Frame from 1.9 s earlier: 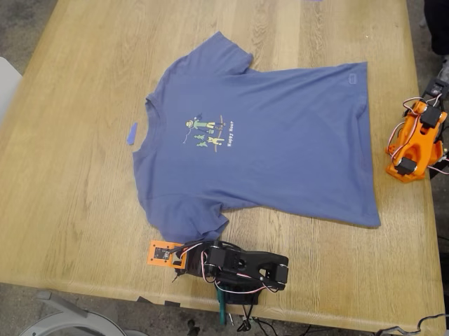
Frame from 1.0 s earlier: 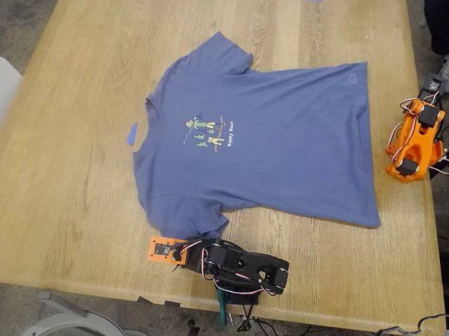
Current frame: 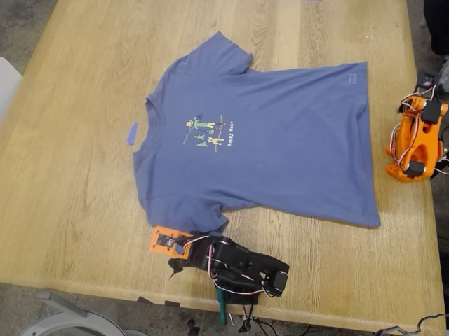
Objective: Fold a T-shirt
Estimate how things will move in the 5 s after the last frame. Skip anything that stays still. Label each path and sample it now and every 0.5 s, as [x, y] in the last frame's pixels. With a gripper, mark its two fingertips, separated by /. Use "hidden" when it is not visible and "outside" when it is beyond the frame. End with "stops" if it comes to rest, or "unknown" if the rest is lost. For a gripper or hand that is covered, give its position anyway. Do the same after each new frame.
left gripper: [172, 266]/[174, 260] [166, 246]/[169, 240] [162, 211]/[167, 205] [153, 184]/[162, 176] [134, 175]/[153, 160] [125, 170]/[150, 155] [130, 168]/[152, 154] [138, 164]/[152, 153] [138, 163]/[152, 153] [138, 161]/[152, 151] [139, 159]/[152, 150]
right gripper: [399, 111]/[403, 106] [390, 92]/[393, 87] [341, 101]/[345, 89] [295, 114]/[299, 99] [264, 127]/[267, 112] [252, 135]/[254, 121] [249, 151]/[251, 136] [253, 163]/[254, 149] [262, 164]/[263, 150] [256, 166]/[258, 152] [249, 169]/[252, 153]

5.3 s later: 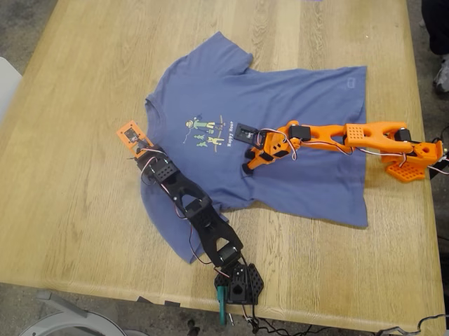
blue T-shirt: [248, 145] [248, 145] [250, 144] [268, 132] [283, 126] [286, 125] stops
left gripper: [140, 158]/[152, 149] [144, 153]/[151, 147] [162, 151]/[168, 146] [224, 138]/[231, 137] [292, 140]/[299, 142] [318, 158]/[326, 162] [318, 165]/[337, 178] [314, 168]/[347, 192] [310, 163]/[341, 184] [307, 157]/[335, 176] [303, 151]/[328, 167]
right gripper: [246, 170]/[248, 154] [247, 163]/[248, 155] [247, 159]/[248, 153] [255, 132]/[255, 127] [268, 108]/[267, 103] [271, 103]/[269, 99] [272, 104]/[269, 99] [272, 104]/[269, 99] [272, 102]/[270, 98] stops

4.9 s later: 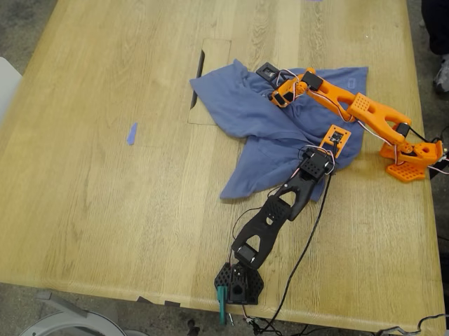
blue T-shirt: [285, 123] [283, 121] [279, 117] [273, 108] [268, 100] [267, 95] [266, 90] [271, 83] [280, 71] [291, 70] [316, 71]
left gripper: [304, 153]/[330, 169] [298, 145]/[321, 161] [283, 135]/[306, 148] [261, 123]/[283, 131] [248, 115]/[265, 118] [247, 104]/[257, 105] [247, 92]/[256, 94] [246, 80]/[256, 81] [249, 67]/[261, 69] [249, 61]/[264, 65] [272, 59]/[291, 65]
right gripper: [272, 100]/[270, 96] [276, 97]/[274, 92] [278, 90]/[276, 85] [280, 77]/[279, 72] [285, 62]/[285, 57] [287, 45]/[287, 39] [290, 30]/[291, 23] [295, 15]/[298, 8] outside outside outside

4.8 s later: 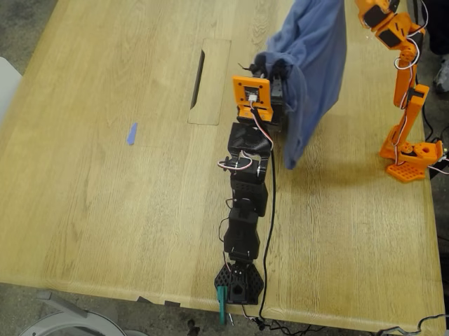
blue T-shirt: [304, 70] [333, 74] [354, 81] [368, 116] [324, 144] [305, 135] [286, 127] [275, 122] [276, 122] [277, 122] [285, 124]
left gripper: [260, 59]/[279, 64] [288, 60]/[308, 67] [335, 81]/[357, 92] [356, 106]/[373, 122] [303, 99]/[314, 104] [264, 94]/[274, 97] [225, 90]/[234, 91] [204, 91]/[213, 90] [210, 98]/[219, 97] [216, 106]/[225, 104] [231, 119]/[239, 118]
right gripper: outside outside [408, 4]/[409, 0] [404, 36]/[409, 25] [337, 75]/[340, 65] [313, 65]/[316, 57] [290, 56]/[293, 49] [277, 50]/[280, 44] [281, 50]/[283, 45] [285, 50]/[286, 45] [307, 64]/[307, 58]

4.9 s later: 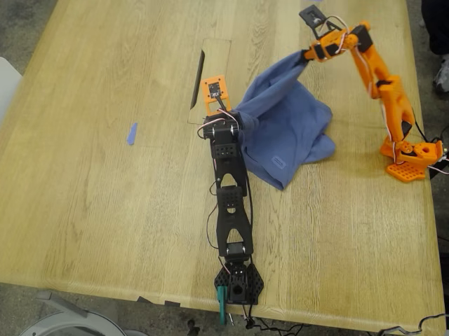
blue T-shirt: [284, 123] [286, 128] [289, 135] [292, 143] [294, 149] [295, 151] stops
left gripper: [229, 116]/[237, 115] [240, 133]/[249, 133] [255, 152]/[264, 154] [270, 171]/[279, 174] [268, 176]/[286, 182] [259, 170]/[294, 183] [276, 163]/[311, 180] [277, 146]/[313, 161] [264, 140]/[298, 147] [263, 154]/[294, 162] [260, 157]/[292, 163]
right gripper: [303, 59]/[302, 53] [325, 85]/[323, 79] [345, 107]/[342, 102] [355, 124]/[353, 119] [356, 139]/[354, 133] [355, 146]/[354, 138] [354, 140]/[357, 129] [337, 129]/[347, 113] [318, 130]/[326, 114] [319, 137]/[324, 124] [327, 127]/[328, 121]

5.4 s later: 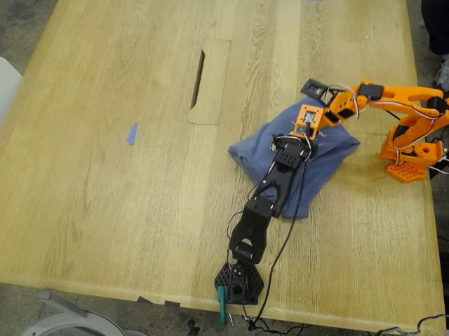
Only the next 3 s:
left gripper: [279, 143]/[311, 150] [260, 153]/[291, 159] [233, 158]/[267, 159] [198, 177]/[229, 169] [165, 219]/[176, 208] [168, 265]/[169, 257] [182, 278]/[183, 272]
right gripper: [316, 131]/[316, 125] [326, 130]/[326, 124] [336, 115]/[337, 109] [362, 99]/[363, 92] [400, 102]/[403, 97] [411, 113]/[414, 109] [412, 116]/[415, 111]

